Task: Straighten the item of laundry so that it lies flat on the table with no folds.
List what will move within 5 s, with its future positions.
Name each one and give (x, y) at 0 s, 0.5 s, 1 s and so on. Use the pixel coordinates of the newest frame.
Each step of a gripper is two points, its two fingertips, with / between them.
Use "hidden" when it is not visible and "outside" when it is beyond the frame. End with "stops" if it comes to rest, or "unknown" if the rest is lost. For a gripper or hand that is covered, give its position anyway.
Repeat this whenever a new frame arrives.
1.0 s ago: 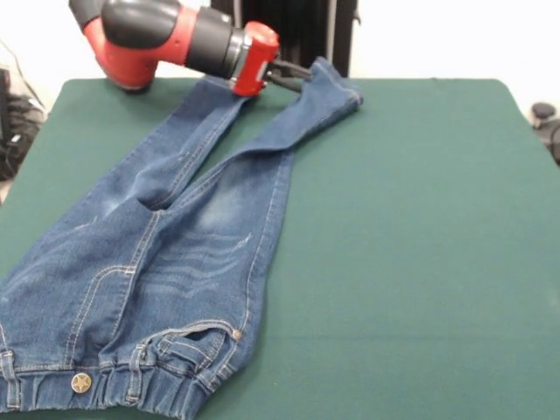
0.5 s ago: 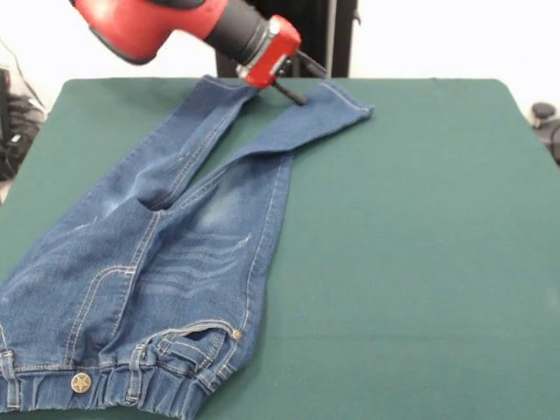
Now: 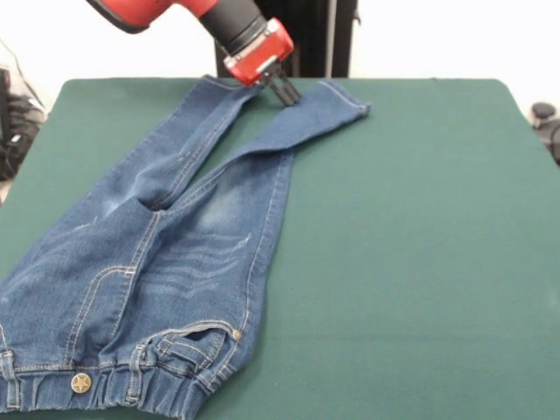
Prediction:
robot gripper: (291, 104)/(298, 100) (280, 101)/(291, 92) (272, 95)/(302, 78) (273, 98)/(306, 85) (280, 106)/(316, 97) (270, 117)/(308, 109) (261, 129)/(302, 121) (241, 147)/(283, 141) (225, 165)/(268, 161) (224, 176)/(267, 174) (224, 179)/(267, 177)

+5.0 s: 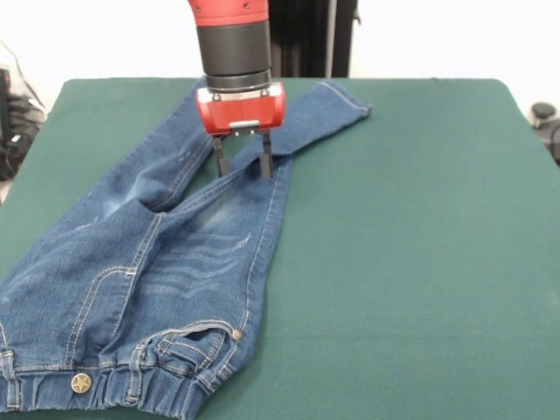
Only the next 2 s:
robot gripper: (224, 179)/(267, 178) (221, 173)/(263, 171) (217, 151)/(256, 150) (206, 134)/(243, 134) (198, 129)/(236, 131)

